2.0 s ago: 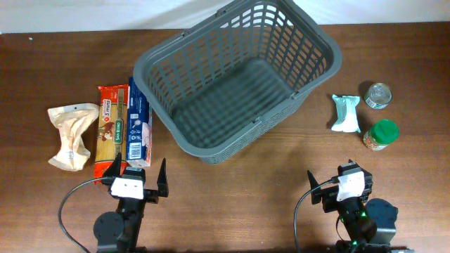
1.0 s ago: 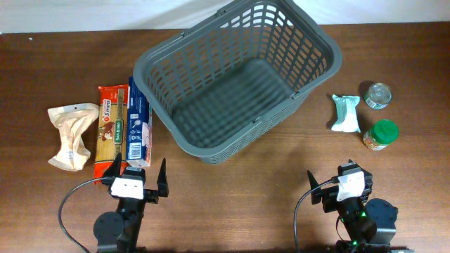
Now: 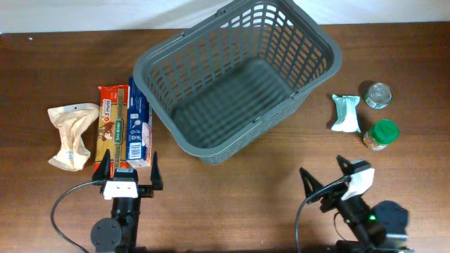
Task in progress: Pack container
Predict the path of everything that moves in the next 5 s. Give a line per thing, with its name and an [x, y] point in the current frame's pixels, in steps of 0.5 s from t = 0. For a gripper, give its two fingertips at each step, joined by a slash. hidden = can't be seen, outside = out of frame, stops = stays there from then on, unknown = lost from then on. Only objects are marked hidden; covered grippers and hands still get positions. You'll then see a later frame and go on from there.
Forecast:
grey plastic basket: [238, 81] [238, 81] [238, 81] [238, 81] [237, 81] [236, 76] [243, 71] [248, 66] [252, 62] [257, 58] [259, 58]
robot's left gripper: [113, 151]/[154, 153] [106, 154]/[147, 153] [113, 162]/[152, 161] stops
robot's right gripper: [303, 170]/[335, 159] [335, 95]/[376, 88] [333, 9]/[370, 8] [314, 36]/[343, 38] [310, 46]/[324, 44] [316, 55]/[322, 55] [329, 72]/[334, 73] [330, 76]/[335, 78] [334, 75]/[339, 77] [340, 73]/[347, 74] [326, 48]/[357, 53]

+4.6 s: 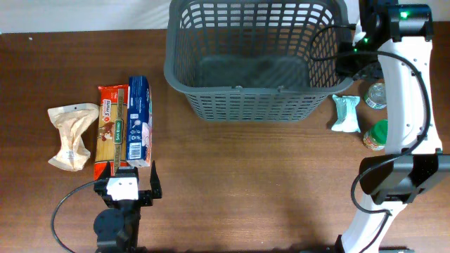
blue tissue multipack: [139, 122] [139, 122] [139, 122] [139, 122] [139, 122] [133, 99] [116, 41] [175, 32] [253, 34] [252, 56] [247, 62]
robot's left gripper: [114, 164]/[152, 163] [114, 164]/[152, 163] [107, 158]/[148, 156] [93, 124]/[133, 120] [109, 129]/[144, 126] [124, 138]/[146, 136] [119, 99]/[124, 99] outside [227, 28]/[228, 33] [228, 30]/[235, 55] outside/[176, 4]
robot's right gripper: [340, 74]/[357, 76] [328, 38]/[360, 43] [415, 20]/outside outside stops

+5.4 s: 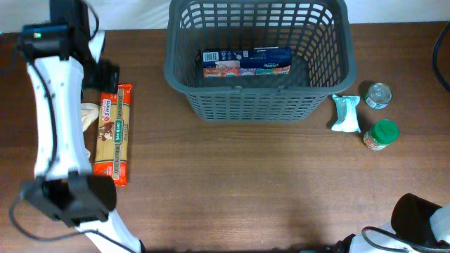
orange spaghetti packet: [112, 134] [112, 134] [112, 134] [131, 81] [149, 27] [262, 11] [255, 63] [250, 78] stops
robot's left gripper: [73, 83]/[112, 87] [93, 129]/[123, 126] [105, 135]/[127, 133] [109, 129]/[111, 129] outside [256, 5]/[256, 8] [254, 65]/[254, 67] [244, 41]/[254, 64] [56, 36]/[98, 45] [64, 124]/[91, 118] [65, 136]/[92, 131]

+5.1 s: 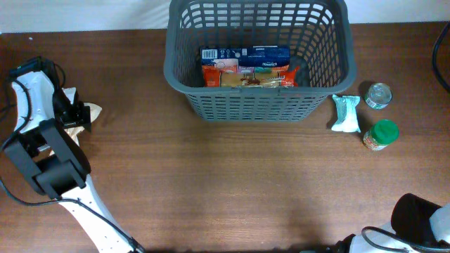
beige pouch: [70, 134] [68, 134] [68, 134] [68, 134] [65, 108] [61, 75] [57, 43] [151, 7] [295, 34] [279, 87] [277, 89]
robot's left gripper: [64, 135]/[90, 130] [68, 140]/[94, 137] [42, 124]/[74, 123] [41, 124]/[71, 122] [55, 139]/[81, 135] [80, 137]/[80, 137] [56, 54]/[56, 54] outside [273, 40]/[273, 40] [280, 72]/[286, 91] outside/[263, 11]

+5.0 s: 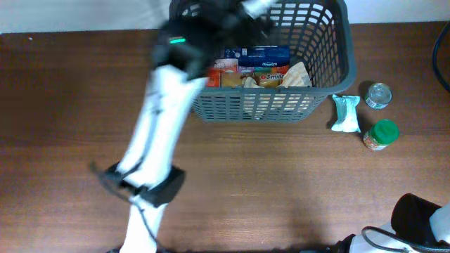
green-lidded jar: [381, 134] [381, 134] [381, 134] [381, 134] [380, 135] [397, 116] [404, 68] [351, 38] [307, 64] [297, 84] [294, 92]
robot's left gripper: outside/[263, 11] outside [57, 41]/[102, 38] stops
robot's right gripper: outside outside [407, 86]/[443, 107] [374, 116]/[403, 135] [362, 129]/[388, 146] [364, 133]/[381, 145] [412, 51]/[438, 64] [319, 24]/[346, 25] [290, 65]/[311, 65] [285, 73]/[313, 74] [362, 5]/[409, 11]

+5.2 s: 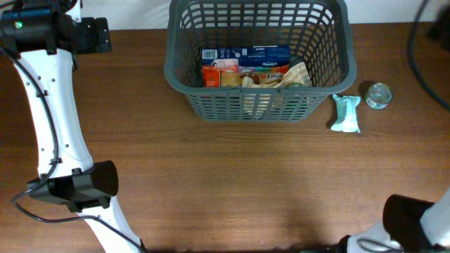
small tin can: [378, 96] [378, 96] [378, 96] [378, 96] [378, 96] [375, 95] [375, 95] [413, 41] hidden hidden [266, 74]
robot's right gripper: [441, 14]/outside [390, 73]/[423, 90] [374, 81]/[403, 96] [371, 81]/[398, 96] [362, 90]/[389, 105] [367, 89]/[386, 101] [365, 97]/[380, 106] [418, 27]/[439, 40] [325, 9]/[351, 14] [254, 55]/[275, 55] [255, 74]/[275, 72]

